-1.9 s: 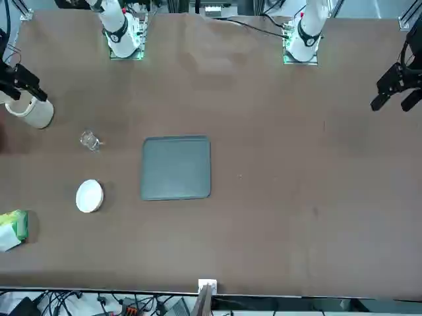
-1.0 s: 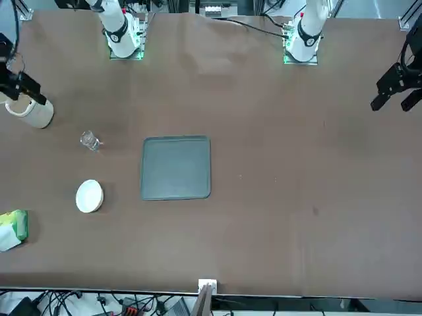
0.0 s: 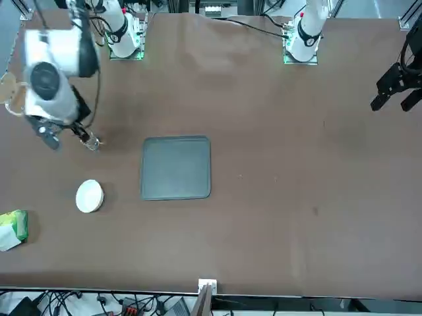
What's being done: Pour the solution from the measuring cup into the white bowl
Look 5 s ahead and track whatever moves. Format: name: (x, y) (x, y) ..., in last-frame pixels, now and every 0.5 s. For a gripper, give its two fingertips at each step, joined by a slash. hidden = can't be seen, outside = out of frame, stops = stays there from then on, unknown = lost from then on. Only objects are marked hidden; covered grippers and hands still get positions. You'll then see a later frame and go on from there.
clear measuring cup: (90, 140) (90, 140) (90, 140) (90, 140) (90, 140) (90, 140) (90, 140) (89, 142) (86, 146) (81, 155) (79, 166)
left gripper: (87, 140)/(76, 125) (100, 151)/(94, 132) (98, 152)/(95, 133) (97, 153)/(96, 133) (94, 152)/(95, 133) (91, 151)/(92, 133) (90, 149)/(92, 135) (89, 150)/(90, 137) (87, 155)/(88, 141) (83, 163)/(83, 149) (84, 175)/(81, 160)

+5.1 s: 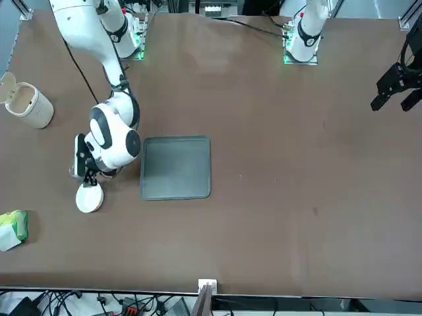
clear measuring cup: (79, 169) (81, 175) (83, 181) (86, 184) (92, 185) (94, 185) (94, 185) (91, 186) (86, 187) (81, 188) (77, 189)
left gripper: (84, 178)/(80, 163) (86, 184)/(82, 169) (89, 190)/(84, 175) (92, 194)/(86, 178) (96, 195)/(91, 178) (97, 196)/(94, 178) (95, 196)/(93, 177) (93, 196)/(91, 177) (90, 198)/(89, 178) (86, 199)/(86, 179) (79, 201)/(81, 180)

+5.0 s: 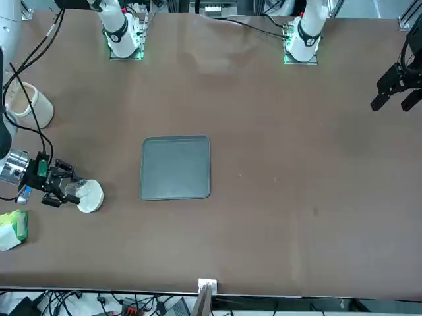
clear measuring cup: (77, 189) (74, 188) (73, 185) (78, 177) hidden (80, 146) (83, 144) (86, 141) (85, 143) (88, 145) (89, 145)
left gripper: (79, 201)/(81, 180) (75, 201)/(77, 178) (77, 198)/(78, 176) (82, 191)/(80, 170) (81, 180)/(79, 161) (83, 162)/(80, 144) (86, 153)/(84, 136) (87, 149)/(87, 133) (85, 152)/(87, 136) (87, 154)/(89, 138) (89, 156)/(90, 137)

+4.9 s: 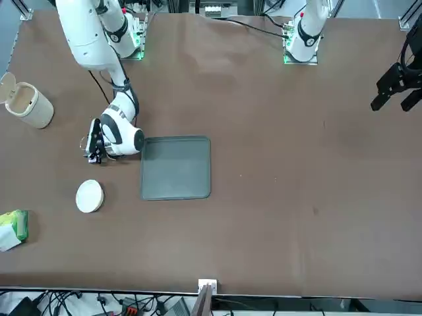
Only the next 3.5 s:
left gripper: (88, 155)/(90, 138) (92, 158)/(93, 137) (101, 160)/(102, 138) (109, 157)/(106, 136) (94, 149)/(86, 131) (79, 141)/(65, 126) (68, 128)/(48, 118) (61, 109)/(34, 109)

